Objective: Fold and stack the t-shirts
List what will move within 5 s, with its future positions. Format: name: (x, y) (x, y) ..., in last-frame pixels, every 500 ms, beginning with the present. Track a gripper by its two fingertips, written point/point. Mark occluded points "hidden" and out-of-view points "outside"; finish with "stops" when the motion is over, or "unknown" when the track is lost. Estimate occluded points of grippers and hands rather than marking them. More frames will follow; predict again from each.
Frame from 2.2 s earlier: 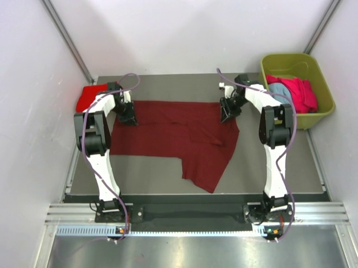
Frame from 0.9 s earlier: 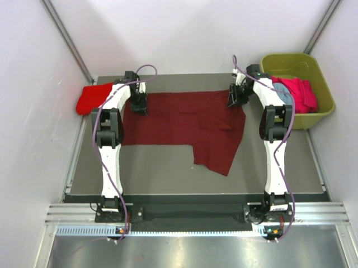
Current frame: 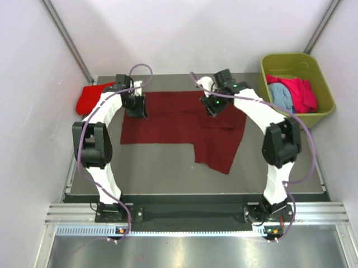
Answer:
robot's left gripper: (143, 118)/(148, 118) (145, 139)/(149, 138) (144, 139)/(148, 138) (144, 139)/(148, 138) (144, 139)/(148, 138) (135, 133)/(142, 132) (130, 130)/(138, 129) (128, 134)/(136, 133) (126, 134)/(134, 133) (117, 140)/(124, 136) (118, 146)/(124, 141)
robot's right gripper: (209, 114)/(213, 110) (204, 122)/(207, 118) (200, 125)/(203, 123) (202, 126)/(202, 126) (196, 127)/(197, 127) (211, 137)/(214, 132) (220, 170)/(220, 164) (226, 178)/(225, 172) (224, 175)/(224, 171) (223, 170)/(223, 170) (224, 164)/(224, 164)

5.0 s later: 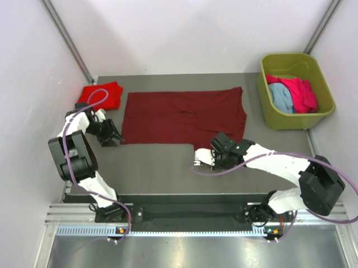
dark red t-shirt: (189, 123) (189, 123) (189, 122) (189, 121) (187, 118) (185, 114) (185, 109) (185, 108) stops
robot's left gripper: (118, 145)/(124, 140) (119, 144)/(124, 139) (122, 142)/(124, 139) (123, 140)/(123, 140) (119, 134)/(119, 134) (122, 122)/(122, 122) (127, 110)/(127, 110) (130, 103)/(130, 103) (126, 106)/(126, 106) (125, 108)/(125, 108) (124, 104)/(124, 104)
robot's right gripper: (224, 164)/(224, 164) (224, 163)/(224, 163) (225, 162)/(225, 162) (230, 149)/(230, 149) (236, 135)/(236, 135) (234, 110)/(234, 110) (235, 89)/(235, 89) (230, 87)/(230, 87) (232, 86)/(232, 86) stops

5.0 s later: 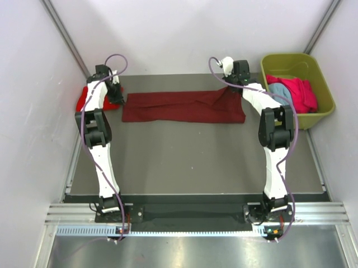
robot's left gripper: (124, 104)/(124, 104) (122, 99)/(129, 98) (137, 115)/(144, 114) (137, 116)/(143, 115) stops
robot's right gripper: (233, 85)/(233, 85) (228, 83)/(235, 79) (203, 100)/(210, 96) (198, 106)/(205, 103) (195, 111)/(200, 109) (193, 105)/(199, 102) (191, 90)/(198, 85) (198, 99)/(204, 95) (200, 102)/(207, 98) (203, 100)/(205, 99) (203, 92)/(203, 92)

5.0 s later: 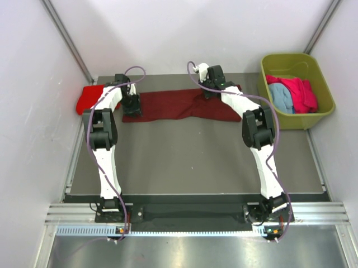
robot's left gripper: (136, 118)/(142, 116) (136, 118)/(142, 117) (136, 118)/(142, 117) (136, 118)/(142, 117) (135, 120)/(141, 118) (135, 120)/(142, 119) (130, 121)/(136, 120) (129, 121)/(136, 120) (129, 121)/(136, 120) (128, 121)/(135, 120) (123, 129)/(129, 128)
robot's right gripper: (203, 93)/(203, 93) (195, 91)/(202, 86) (201, 92)/(206, 89) (202, 103)/(206, 101) (199, 97)/(203, 95) (199, 90)/(205, 87) (222, 90)/(229, 89) (226, 119)/(232, 119) (233, 119)/(239, 120) (235, 122)/(241, 123) (240, 123)/(247, 124)

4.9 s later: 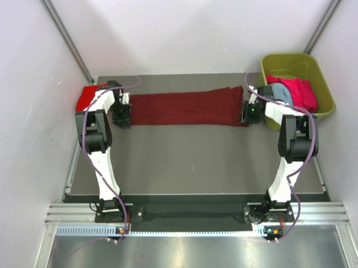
dark red t-shirt: (187, 108) (192, 109) (192, 109) (192, 109) (191, 113) (188, 116) (187, 117) (189, 119) (190, 122) (193, 124) (194, 125)
robot's left gripper: (124, 128)/(130, 128) (121, 126)/(127, 125) (125, 120)/(131, 119) (131, 122)/(131, 122) (131, 137)/(131, 137) (136, 152)/(136, 152) (147, 155)/(147, 155) (156, 159)/(156, 159) (167, 166)/(167, 166) (180, 169)/(180, 169) (187, 167)/(187, 167)
robot's right gripper: (240, 123)/(246, 124) (243, 126)/(249, 127) (243, 126)/(250, 126) (243, 125)/(249, 125) (243, 118)/(249, 119) (232, 103)/(238, 103) (229, 99)/(234, 100) (229, 97)/(235, 97) (228, 93)/(235, 93) (229, 95)/(236, 96) (221, 110)/(227, 111)

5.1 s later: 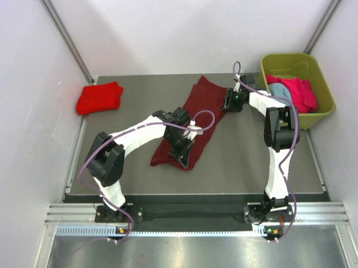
dark red t-shirt: (194, 125) (196, 126) (199, 127) (201, 132) (201, 134) (201, 134) (201, 134) (201, 134) (201, 133) (204, 126) (205, 116)
robot's left gripper: (187, 168)/(187, 168) (189, 172)/(189, 172) (200, 175)/(200, 175) (208, 174)/(214, 181) (171, 149)/(179, 152) (166, 170)/(174, 168) (171, 172)/(178, 168) (174, 176)/(178, 174) (179, 178)/(179, 178) (181, 167)/(181, 167) (189, 141)/(189, 141)
robot's right gripper: (221, 110)/(226, 111) (222, 107)/(223, 107) (218, 101)/(223, 102) (230, 102)/(240, 106) (223, 161)/(231, 166) (215, 176)/(222, 180) (209, 180)/(215, 185) (211, 182)/(214, 184) (213, 182)/(213, 182) (224, 167)/(224, 167) (226, 137)/(226, 137)

